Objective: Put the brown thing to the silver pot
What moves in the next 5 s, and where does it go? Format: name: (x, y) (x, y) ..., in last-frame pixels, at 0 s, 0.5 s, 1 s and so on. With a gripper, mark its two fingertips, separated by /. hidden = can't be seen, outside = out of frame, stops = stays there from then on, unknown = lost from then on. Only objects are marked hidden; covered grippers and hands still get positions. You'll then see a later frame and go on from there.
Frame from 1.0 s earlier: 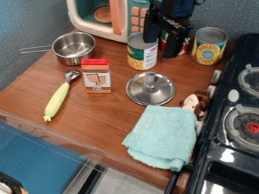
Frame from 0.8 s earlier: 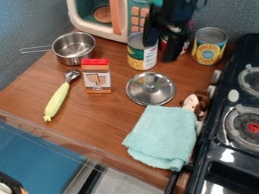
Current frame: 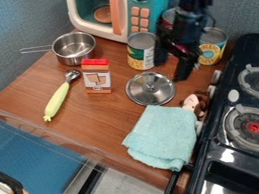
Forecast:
brown plush monkey: (196, 104) (196, 104) (196, 104) (196, 104) (195, 104) (194, 103) (193, 84) (193, 36) (147, 12) (109, 7) (92, 11)
black robot gripper: (159, 64)/(180, 79) (173, 74)/(193, 91) (179, 78)/(199, 97) (185, 83)/(205, 103) (184, 91)/(200, 107) (184, 95)/(194, 103) (184, 76)/(190, 79) (183, 26)/(189, 28) (138, 3)/(143, 4) (100, 1)/(105, 1) (83, 4)/(88, 5)

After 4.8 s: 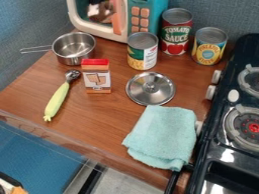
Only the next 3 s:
brown plush monkey: (102, 10) (78, 13) (63, 21) (66, 31) (69, 36) (71, 39) (71, 44)
black robot gripper: (92, 3)/(97, 4) (69, 5)/(74, 6) (55, 13)/(61, 14) (59, 24)/(65, 24) (61, 29)/(68, 30) (64, 32)/(71, 32) (63, 35)/(75, 36)

